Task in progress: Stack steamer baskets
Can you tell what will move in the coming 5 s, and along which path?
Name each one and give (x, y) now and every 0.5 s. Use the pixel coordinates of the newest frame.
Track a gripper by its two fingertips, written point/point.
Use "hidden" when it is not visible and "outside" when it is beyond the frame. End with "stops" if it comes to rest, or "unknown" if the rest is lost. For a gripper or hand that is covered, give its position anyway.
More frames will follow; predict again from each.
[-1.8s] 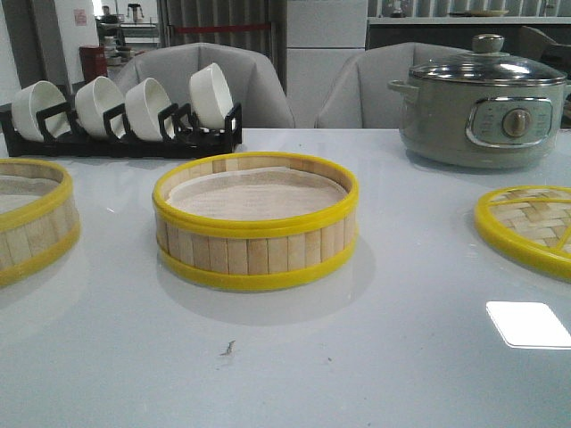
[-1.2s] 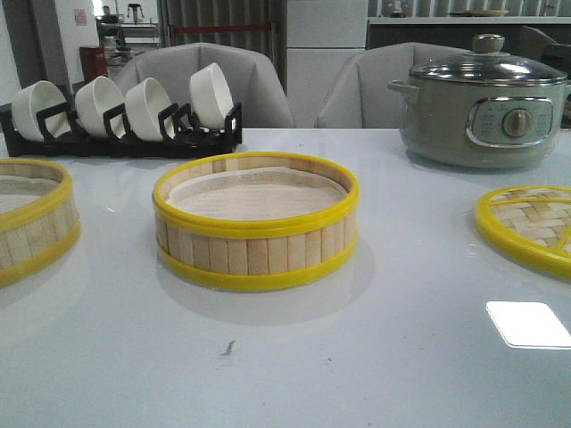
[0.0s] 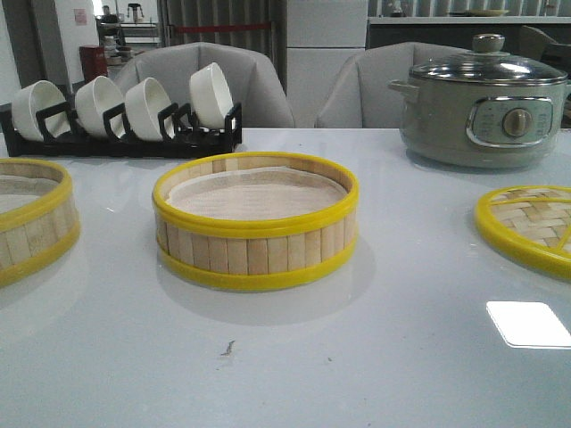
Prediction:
bamboo steamer basket with yellow rims: (13, 221) (13, 221) (13, 221) (21, 212) (62, 165) (142, 135) (238, 145) (251, 161) (251, 163) (253, 165) (254, 168)
left gripper: outside (0, 139)/(25, 143) (6, 180)/(51, 184) (40, 196)/(86, 207) (106, 138)/(145, 150) (206, 102)/(239, 117) (311, 122)/(342, 138) (326, 148)/(358, 164) (327, 150)/(359, 166) (328, 155)/(361, 171) (328, 157)/(367, 173)

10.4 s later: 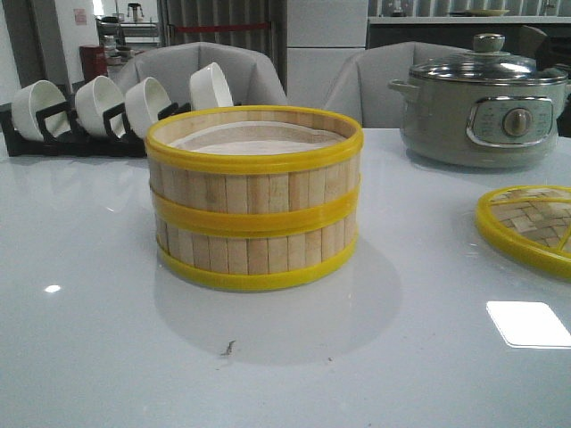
woven steamer lid with yellow rim: (560, 230) (560, 230) (560, 230) (560, 230) (560, 230) (559, 229) (559, 218) (418, 127) (292, 63) (250, 113) (255, 122)
right gripper: outside outside outside (568, 190)/(569, 190) (563, 199)/(569, 199) (567, 204)/(569, 204) (568, 194)/(569, 194) (419, 94)/(435, 94) (285, 23)/(312, 22) (240, 78)/(267, 76) (243, 89)/(269, 86)

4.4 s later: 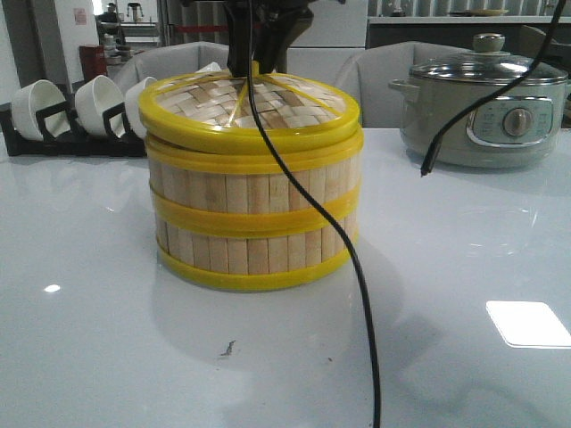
woven steamer lid with yellow rim: (249, 111) (255, 122) (254, 124) stops
right gripper: (239, 76)/(266, 73) (243, 89)/(269, 86) (242, 89)/(269, 86) (242, 89)/(269, 86) (237, 86)/(267, 81) outside outside outside outside outside outside

